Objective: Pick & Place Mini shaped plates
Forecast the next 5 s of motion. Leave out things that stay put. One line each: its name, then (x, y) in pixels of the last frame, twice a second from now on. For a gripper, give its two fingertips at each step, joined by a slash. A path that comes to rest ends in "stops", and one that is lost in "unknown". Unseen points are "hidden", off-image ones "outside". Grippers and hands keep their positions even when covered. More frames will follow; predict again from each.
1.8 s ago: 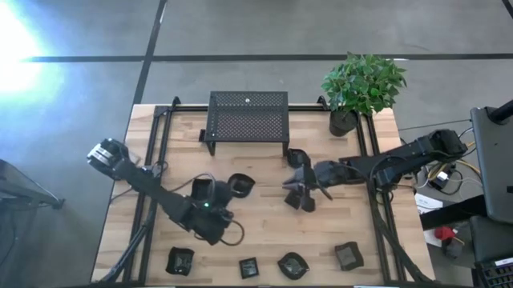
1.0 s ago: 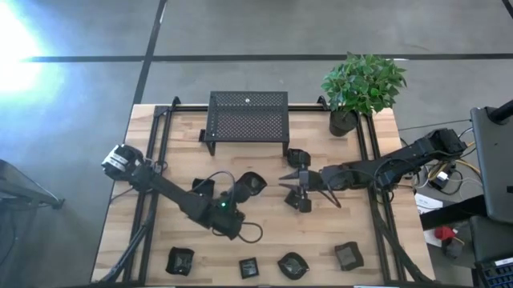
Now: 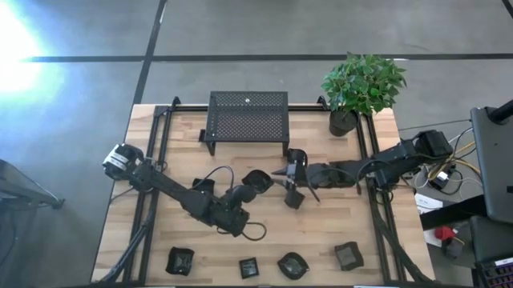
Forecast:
black leaf-shaped dish: (258, 182) (259, 181) (258, 182) (259, 181) (261, 181) (275, 173) (288, 169) (295, 167) (300, 161) (306, 156) (302, 156)
robot's left gripper: (250, 185)/(250, 185) (250, 185)/(250, 185) (250, 185)/(250, 185) (250, 183)/(249, 183) (250, 182)/(248, 184) (250, 185)/(248, 187) (248, 173)/(248, 176) (244, 161)/(246, 165) (242, 158)/(244, 161) stops
robot's right gripper: (271, 179)/(272, 174) (268, 181)/(269, 177) (268, 177)/(268, 177) (268, 177)/(268, 177) (270, 174)/(270, 174) (285, 167)/(285, 167) (300, 165)/(300, 165) (307, 166)/(307, 166) (309, 163)/(309, 163) (318, 160)/(318, 160) (309, 158)/(309, 158)

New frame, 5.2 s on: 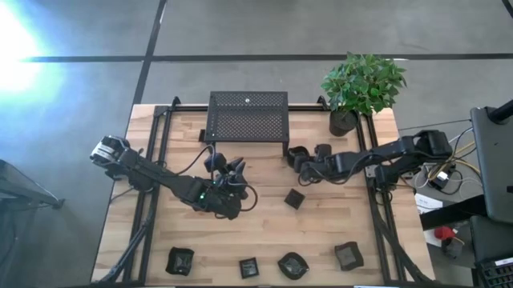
robot's left gripper: (242, 157)/(244, 161) (242, 157)/(244, 161) (242, 157)/(244, 160) (239, 154)/(241, 158) (239, 155)/(241, 159) (239, 156)/(241, 160) (240, 168)/(242, 172) (238, 182)/(240, 186) (237, 187)/(239, 191) stops

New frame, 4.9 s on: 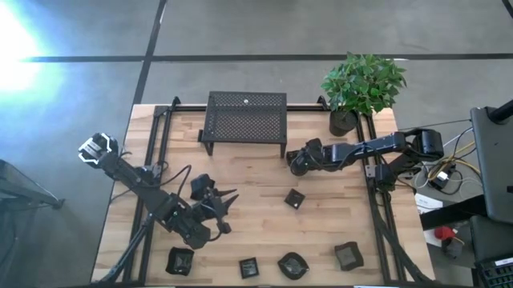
robot's right gripper: (307, 160)/(307, 160) (306, 159)/(306, 159) (307, 158)/(307, 158) (305, 159)/(308, 158) (303, 161)/(306, 160) (305, 160)/(305, 160) (309, 159)/(309, 159) (316, 160)/(316, 160) (314, 160)/(315, 159) (313, 160)/(318, 158) (312, 166)/(317, 164)

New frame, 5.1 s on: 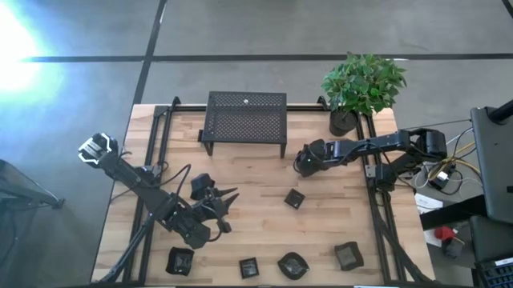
black leaf-shaped dish: (306, 160) (305, 160) (304, 160) (303, 161) (303, 158) (304, 151) (297, 141) (280, 122) (272, 115) (269, 113) (267, 112)
black leaf-shaped dish: (306, 161) (305, 161) (304, 161) (303, 162) (303, 159) (304, 152) (297, 142) (280, 123) (272, 116) (269, 114) (267, 113)
robot's right gripper: (312, 165)/(317, 164) (309, 164)/(313, 163) (310, 165)/(313, 164) (311, 162)/(311, 162) (314, 156)/(314, 156) (319, 149)/(319, 149) (307, 136)/(307, 136) (291, 117)/(291, 117) (278, 108)/(278, 108) (276, 106)/(276, 106) (274, 110)/(276, 108)

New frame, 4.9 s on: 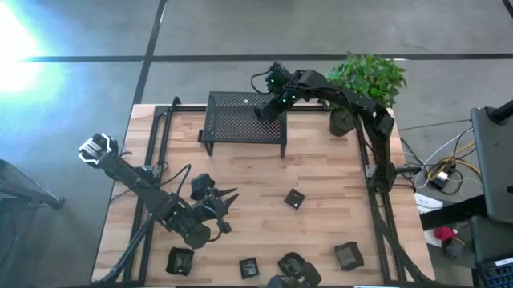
black wavy square dish: (180, 261) (180, 261) (180, 261) (180, 261) (180, 261) (179, 261) (180, 262) (179, 262) (179, 259) (180, 244) (189, 219)
robot's left gripper: (236, 189)/(238, 193) (236, 189)/(238, 193) (236, 190)/(238, 195) (221, 220)/(221, 225) (198, 240)/(197, 245) (188, 247)/(187, 252) (188, 248)/(188, 253) (187, 248)/(187, 251) (187, 250)/(187, 250) (191, 232)/(191, 232) (204, 193)/(204, 193)
robot's right gripper: (274, 109)/(276, 108) (276, 104)/(279, 102) (280, 108)/(281, 105) (287, 155)/(287, 152) (292, 179)/(291, 175) (293, 179)/(292, 175) stops

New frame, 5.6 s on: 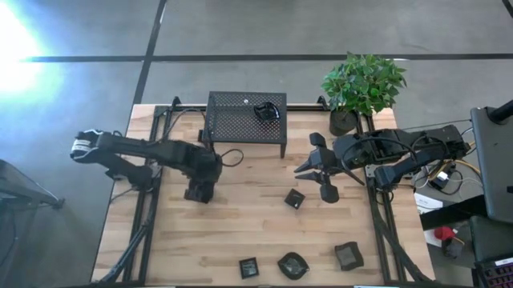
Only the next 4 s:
robot's left gripper: (206, 179)/(206, 179) (208, 178)/(208, 178) (210, 178)/(210, 178) (210, 176)/(209, 180) (210, 175)/(209, 179) (212, 174)/(212, 178) (218, 173)/(218, 177) (220, 194)/(220, 199) (224, 203)/(225, 208)
robot's right gripper: (296, 177)/(295, 173) (296, 177)/(295, 173) (296, 177)/(295, 173) (296, 177)/(295, 173) (296, 177)/(295, 173) (296, 177)/(295, 173) (297, 177)/(296, 173) (309, 191)/(308, 187) (333, 225)/(331, 222)

